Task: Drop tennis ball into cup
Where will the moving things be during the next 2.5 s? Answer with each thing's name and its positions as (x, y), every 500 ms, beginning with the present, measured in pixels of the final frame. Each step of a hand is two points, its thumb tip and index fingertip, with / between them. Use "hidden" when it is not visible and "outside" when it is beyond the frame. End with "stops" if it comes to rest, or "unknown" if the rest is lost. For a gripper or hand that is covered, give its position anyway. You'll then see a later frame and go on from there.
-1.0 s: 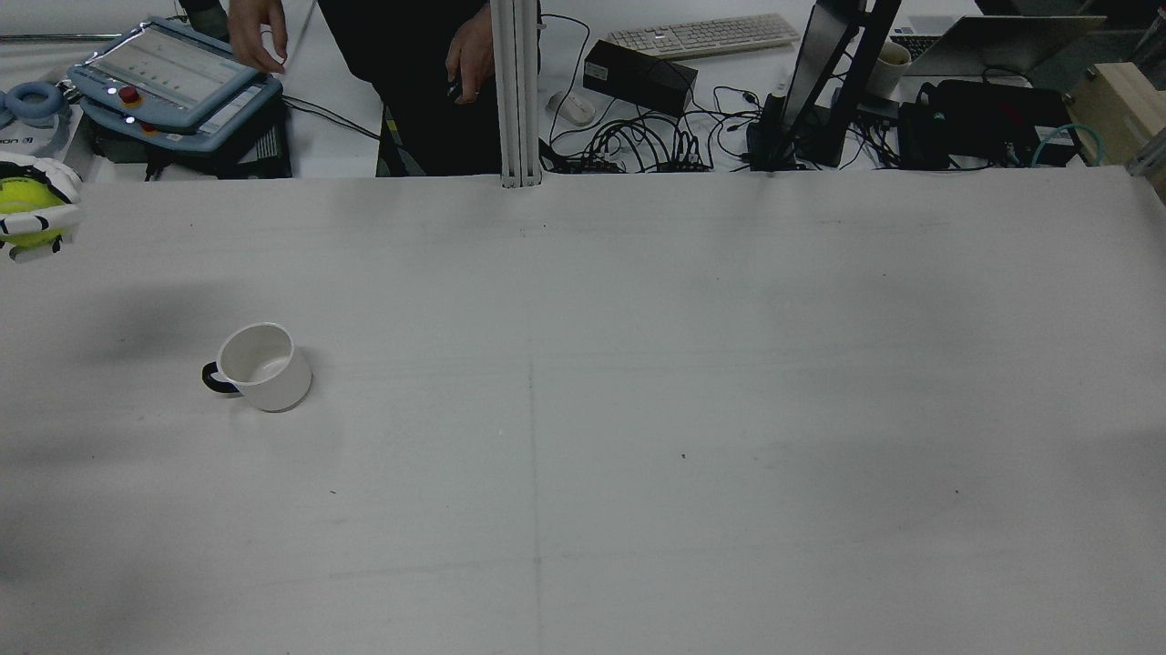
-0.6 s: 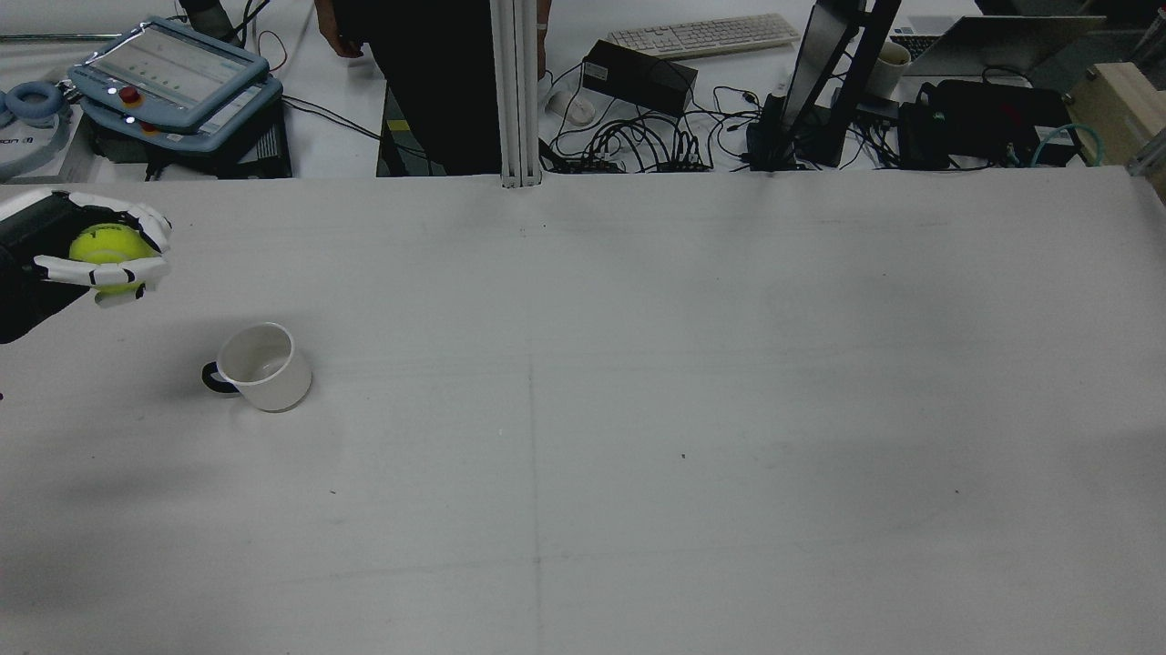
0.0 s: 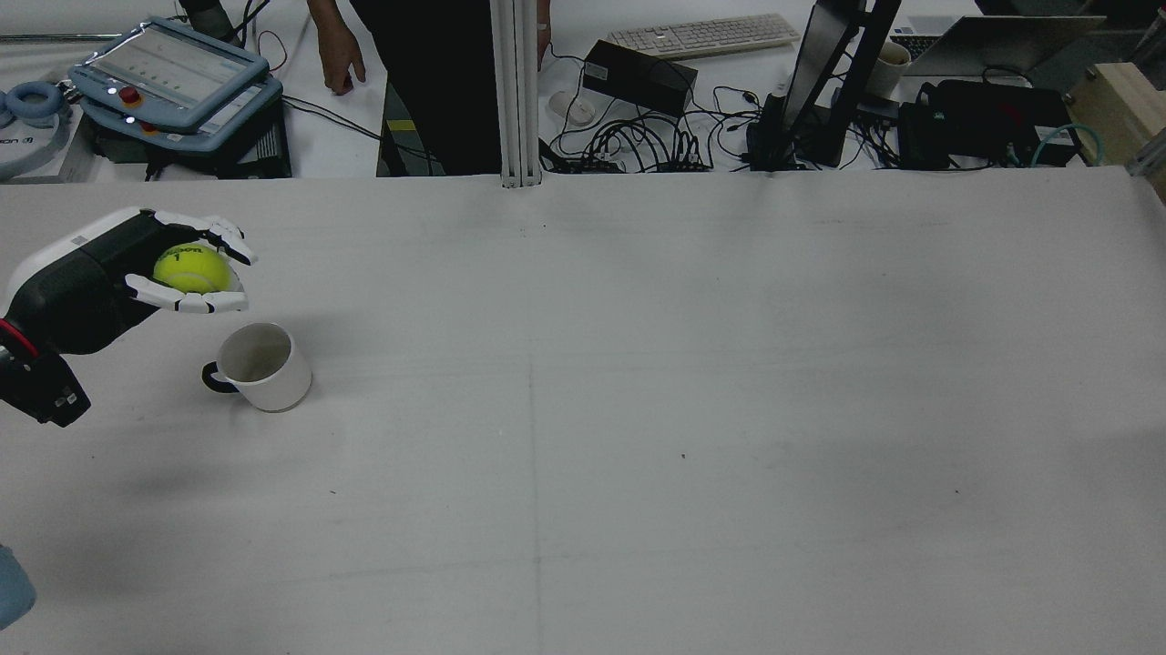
yellow tennis ball: (191, 277) (208, 273) (213, 278) (248, 320) (269, 364) (267, 365)
five-fingered robot hand: (242, 300)/(250, 258) (257, 300)/(268, 256) (258, 297)/(271, 243) (262, 291)/(282, 189) (262, 291)/(279, 187) outside
human hand on the left: (363, 78)/(350, 89) (363, 78)/(350, 89) (363, 79)/(350, 89) (363, 82)/(350, 91) (363, 79)/(351, 88) (370, 44)/(364, 54)
human hand on the right: (548, 47)/(539, 69) (548, 51)/(539, 71) (547, 47)/(539, 67) (547, 47)/(539, 67) (543, 49)/(537, 68) (501, 69)/(510, 80)

